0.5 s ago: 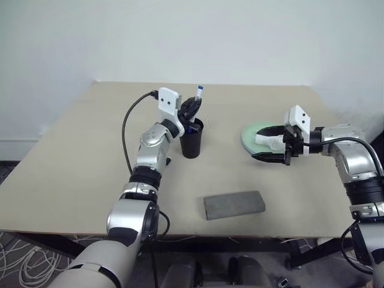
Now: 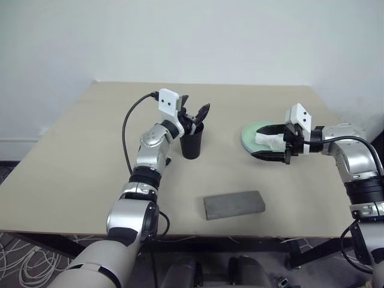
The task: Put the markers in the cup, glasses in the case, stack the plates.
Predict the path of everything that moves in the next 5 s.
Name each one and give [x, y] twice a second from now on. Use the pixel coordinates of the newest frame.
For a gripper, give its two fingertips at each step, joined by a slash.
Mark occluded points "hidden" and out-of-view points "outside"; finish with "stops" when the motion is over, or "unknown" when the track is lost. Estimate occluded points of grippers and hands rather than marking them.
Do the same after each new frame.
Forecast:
white marker with black cap: [158, 172] [158, 172] [158, 172] [158, 172] [158, 172] [157, 171] [149, 170] [151, 126] [175, 95] [182, 107] [190, 120]
left gripper: [188, 95]/[209, 104] [175, 117]/[194, 126] [162, 139]/[179, 149] [155, 149]/[172, 160] [160, 150]/[175, 163] [164, 156]/[171, 161] [161, 156]/[165, 159] [161, 106]/[164, 109] [178, 66]/[182, 67] [184, 79]/[188, 80] [192, 96]/[197, 97]

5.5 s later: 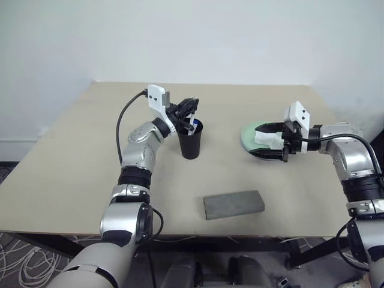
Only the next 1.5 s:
white marker with black cap: [191, 122] [190, 128] [188, 136] [188, 139]
left gripper: [194, 98]/[199, 100] [177, 108]/[186, 116] [156, 120]/[170, 136] [145, 131]/[160, 149]

